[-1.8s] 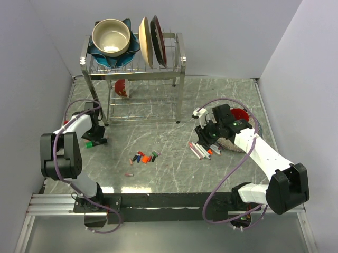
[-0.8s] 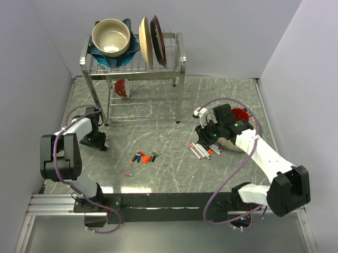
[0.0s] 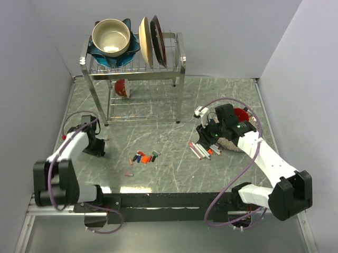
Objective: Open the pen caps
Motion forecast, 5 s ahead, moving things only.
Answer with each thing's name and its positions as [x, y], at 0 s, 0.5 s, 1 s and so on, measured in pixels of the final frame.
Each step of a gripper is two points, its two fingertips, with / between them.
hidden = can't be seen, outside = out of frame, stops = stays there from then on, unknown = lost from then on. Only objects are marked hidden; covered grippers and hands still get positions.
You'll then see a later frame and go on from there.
black highlighter body with green tip: hidden [129, 141] [155, 149] [180, 142] [191, 135] [197, 133] [199, 137] [200, 141] [196, 144] [192, 150] [191, 156]
green highlighter cap: hidden [125, 130] [155, 138] [179, 131] [190, 124] [196, 122] [194, 127] [192, 133] [186, 138] [182, 146] [180, 154]
robot's left gripper: [100, 155]/[102, 151] [121, 144]/[123, 142] [155, 157]/[156, 157] [181, 142]/[184, 143] [192, 138]/[195, 139] [198, 138]/[201, 138] [188, 136]/[198, 138] [192, 133]/[197, 136] [197, 138]/[198, 140] [148, 125]/[148, 125] [151, 140]/[156, 151]
robot's right gripper: [199, 141]/[203, 137] [197, 140]/[200, 135] [195, 142]/[203, 127] [193, 142]/[198, 132] [192, 133]/[197, 129] [192, 132]/[194, 131] [193, 136]/[194, 135] [193, 146]/[193, 145] [193, 149]/[193, 148] [185, 160]/[185, 158] [187, 159]/[186, 157]

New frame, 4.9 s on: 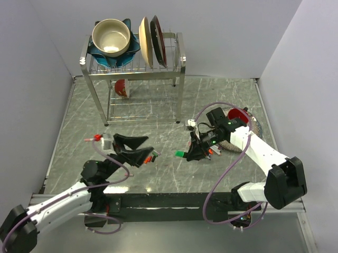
black highlighter body with green tip: [191, 156] [194, 155] [196, 157] [195, 162] [195, 162] [198, 153] [203, 146] [206, 146] [209, 146] [211, 147] [212, 149]
green highlighter cap: [180, 154] [183, 153] [185, 156] [184, 163] [183, 163] [175, 155] [165, 148] hidden hidden hidden hidden
robot's left gripper: [148, 137]/[153, 147] [166, 144]/[172, 152] [172, 154]/[176, 169] [181, 156]/[183, 168] [185, 162]/[185, 166] [181, 159]/[181, 161] [166, 149]/[167, 151] [154, 151]/[155, 151] [142, 153]/[144, 152] stops
robot's right gripper: [187, 159]/[186, 157] [190, 156]/[190, 154] [193, 160]/[193, 158] [191, 166]/[191, 163] [191, 165]/[190, 163] [189, 161]/[188, 159] [204, 151]/[204, 148] [202, 144]/[203, 142] [206, 147]/[208, 146] [207, 149]/[210, 147] [207, 149]/[212, 145]

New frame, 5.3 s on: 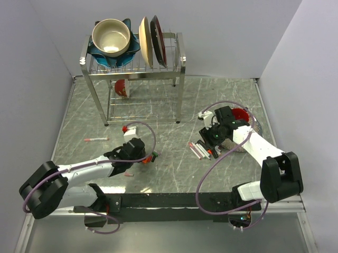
white pen body: [98, 139] [98, 139] [98, 139] [98, 139] [98, 139] [97, 140] [98, 142] [117, 147] [146, 154] [170, 148] [186, 139]
pink pen cap: [87, 140] [87, 140] hidden hidden hidden [86, 139] [86, 138] [118, 139] [143, 141] [169, 135] [184, 127]
robot's left gripper: [141, 152]/[145, 152] [138, 151]/[145, 150] [104, 149]/[114, 135] [95, 140]/[98, 134] [95, 140]/[97, 134] [97, 142]/[98, 139] [98, 141]/[98, 141] [111, 145]/[111, 145] [147, 151]/[147, 151] [174, 146]/[174, 146] [188, 140]/[188, 140]
robot's right gripper: [206, 147]/[213, 141] [206, 146]/[213, 140] [204, 142]/[214, 131] [204, 137]/[216, 125] [204, 136]/[217, 124] [204, 135]/[217, 123] [205, 135]/[218, 123] [203, 136]/[215, 124] [198, 138]/[209, 125] [189, 150]/[193, 139] [185, 149]/[188, 140]

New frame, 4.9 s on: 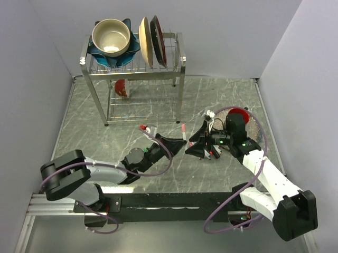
white pen body: [185, 139] [188, 138] [186, 142] [180, 145] [184, 147] [199, 139] [206, 142] stops
pink pen cap: [183, 128] [185, 127] [179, 132] [170, 138] hidden hidden hidden hidden hidden hidden [136, 164]
robot's left gripper: [186, 140]/[186, 140] [187, 138]/[191, 140] [183, 132]/[188, 136] [187, 134]/[187, 134] [127, 128]/[127, 128] [128, 150]/[128, 149] [128, 157]/[128, 157] [128, 157]/[129, 157] [131, 161]/[133, 160] [130, 162]/[137, 158] [123, 139]/[136, 135]
robot's right gripper: [185, 151]/[188, 140] [186, 145]/[186, 145] [187, 152]/[187, 151] [188, 152]/[188, 151] [185, 159]/[185, 158] [205, 140]/[206, 139] [210, 146]/[211, 145] [210, 148]/[212, 146] [208, 149]/[214, 144] [208, 147]/[215, 141] [225, 129]/[243, 119]

